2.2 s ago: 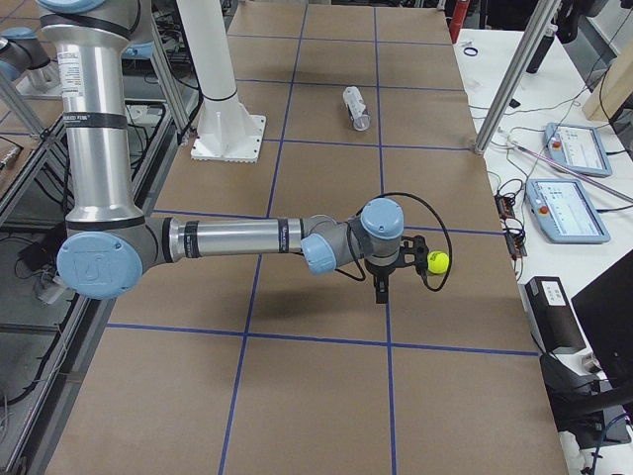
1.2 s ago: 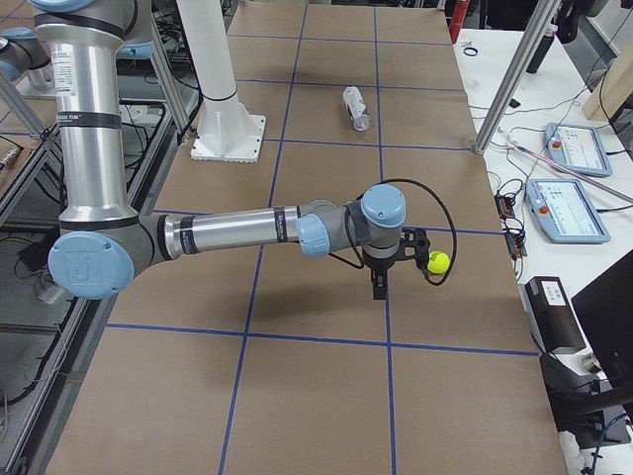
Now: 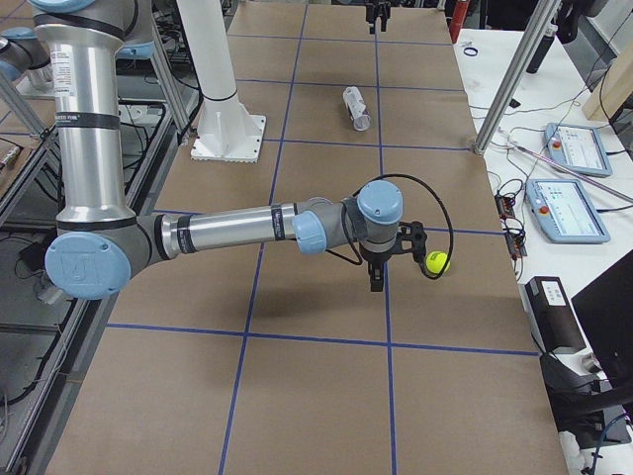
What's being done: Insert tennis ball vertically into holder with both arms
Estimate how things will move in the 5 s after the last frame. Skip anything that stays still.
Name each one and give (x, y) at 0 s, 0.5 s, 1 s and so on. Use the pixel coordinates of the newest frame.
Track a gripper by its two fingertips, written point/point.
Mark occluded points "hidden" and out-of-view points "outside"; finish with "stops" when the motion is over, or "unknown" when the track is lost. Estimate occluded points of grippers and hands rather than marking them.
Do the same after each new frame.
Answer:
clear tennis ball can: (356, 108) (356, 108) (356, 108) (356, 108) (356, 108) (356, 108) (356, 108) (356, 108) (356, 108) (360, 106) (373, 90)
robot's left gripper: (382, 35)/(371, 37) (382, 53)/(369, 56) (378, 78)/(361, 80) (376, 96)/(358, 101) (372, 107)/(356, 111) (372, 113)/(353, 118) (370, 117)/(350, 121) (370, 120)/(350, 124) (371, 121)/(351, 126) (372, 122)/(355, 125) (392, 88)/(374, 95)
robot's right gripper: (373, 253)/(375, 285) (372, 251)/(374, 283) (371, 240)/(375, 270) (369, 236)/(374, 266) stops

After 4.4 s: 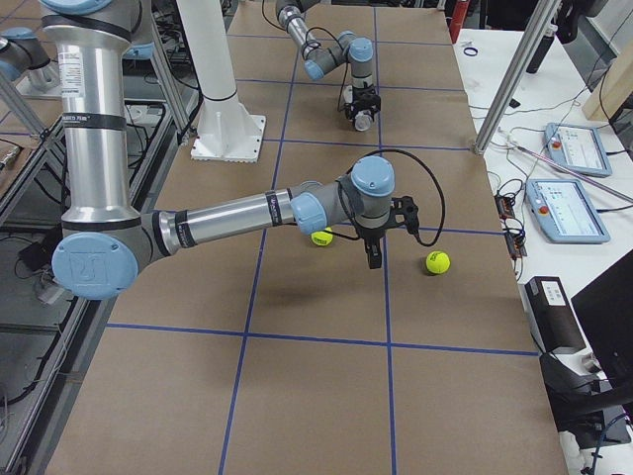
clear tennis ball can: (357, 109) (370, 93) (383, 78) (382, 78) (367, 92) (352, 106) (348, 109) (345, 111) stops
robot's left gripper: (370, 123)/(353, 127) (388, 96)/(370, 102) (404, 64)/(388, 71) (403, 60)/(388, 63) (386, 76)/(371, 78) (370, 87)/(354, 89) (360, 90)/(344, 92) (356, 92)/(340, 96) stops
robot's right gripper: (367, 234)/(373, 264) (369, 233)/(375, 262) (369, 230)/(375, 259) (371, 218)/(374, 247) (370, 211)/(373, 239) (368, 204)/(371, 233) (365, 199)/(367, 227) (354, 201)/(354, 227) (336, 207)/(335, 230) (327, 217)/(327, 239) (325, 222)/(324, 244)

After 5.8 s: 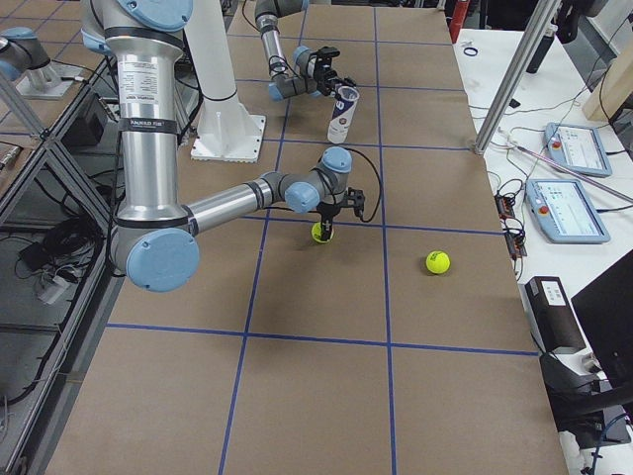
yellow tennis ball: (322, 233) (345, 180) (350, 139) (353, 99) (353, 77) (349, 81) (347, 85) (347, 88) (347, 91) (346, 95) (345, 96)
robot's right gripper: (324, 223)/(324, 239) (347, 172)/(346, 188) (366, 104)/(361, 120) (363, 72)/(356, 88) (354, 70)/(347, 84) (352, 75)/(345, 90) (351, 79)/(345, 93) (351, 82)/(345, 96) (351, 87)/(345, 100) stops

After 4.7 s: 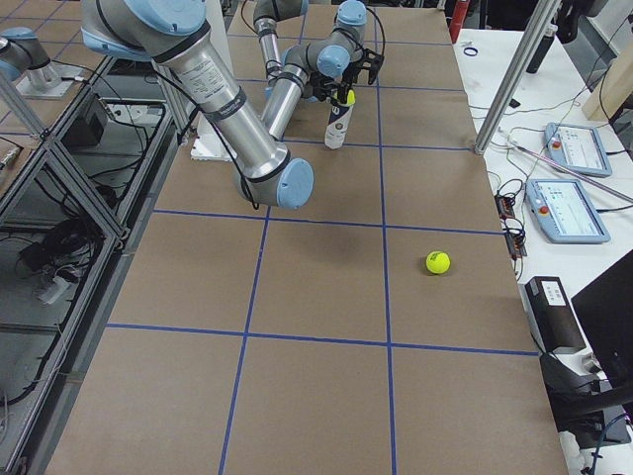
yellow tennis ball: (345, 96) (345, 96) (345, 97) (338, 115) (330, 139) (328, 142) (328, 142) hidden hidden hidden hidden
robot's right gripper: (353, 85)/(344, 103) (353, 84)/(343, 103) (352, 84)/(343, 102) (351, 86)/(342, 105) (358, 98)/(348, 117) (366, 113)/(357, 133) (373, 120)/(365, 140) (384, 141)/(377, 161) (402, 169)/(396, 188) (414, 180)/(409, 201) (416, 195)/(411, 216)

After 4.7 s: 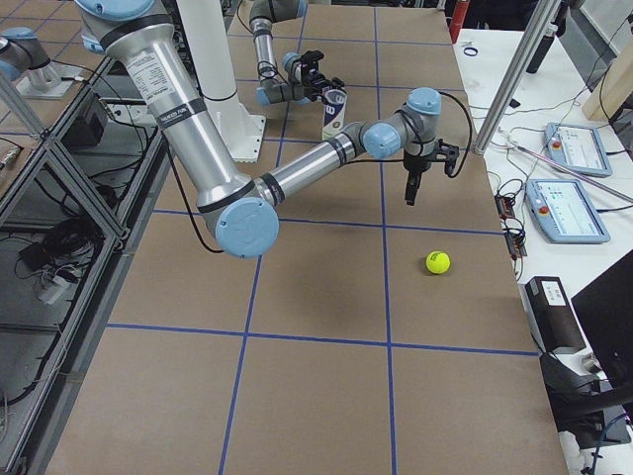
yellow tennis ball: (437, 262) (437, 262) (437, 262) (437, 262) (437, 262) (437, 262) (438, 261) (432, 222) (407, 171) (370, 124) (337, 83)
robot's right gripper: (416, 182)/(410, 203) (416, 205)/(412, 226) (424, 233)/(421, 255) (436, 238)/(431, 260) (440, 247)/(434, 269) (439, 249)/(433, 271) (439, 252)/(433, 271) (439, 228)/(433, 243) (404, 144)/(394, 157) (362, 93)/(351, 105) (342, 75)/(331, 88)

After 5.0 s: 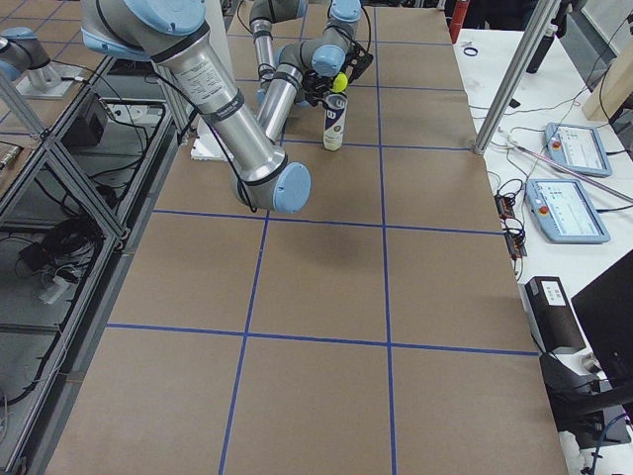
yellow tennis ball: (337, 82) (337, 88) (337, 93) (336, 99) (335, 123) (334, 128) (334, 128) hidden hidden hidden (334, 128)
robot's left gripper: (345, 100)/(328, 108) (345, 100)/(328, 108) (345, 100)/(329, 108) (345, 100)/(328, 108) (345, 100)/(328, 107) (347, 95)/(328, 103) (350, 68)/(331, 77) (368, 34)/(358, 47) (386, 28)/(381, 41) (401, 15)/(398, 26) (383, 9)/(382, 18)
robot's right gripper: (343, 75)/(332, 87) (340, 82)/(329, 93) (342, 87)/(331, 98) (342, 90)/(331, 102) (345, 87)/(330, 103) (353, 87)/(337, 104) (370, 105)/(355, 123) (390, 136)/(377, 155) (415, 172)/(408, 194) (422, 203)/(420, 227) (414, 229)/(417, 255)

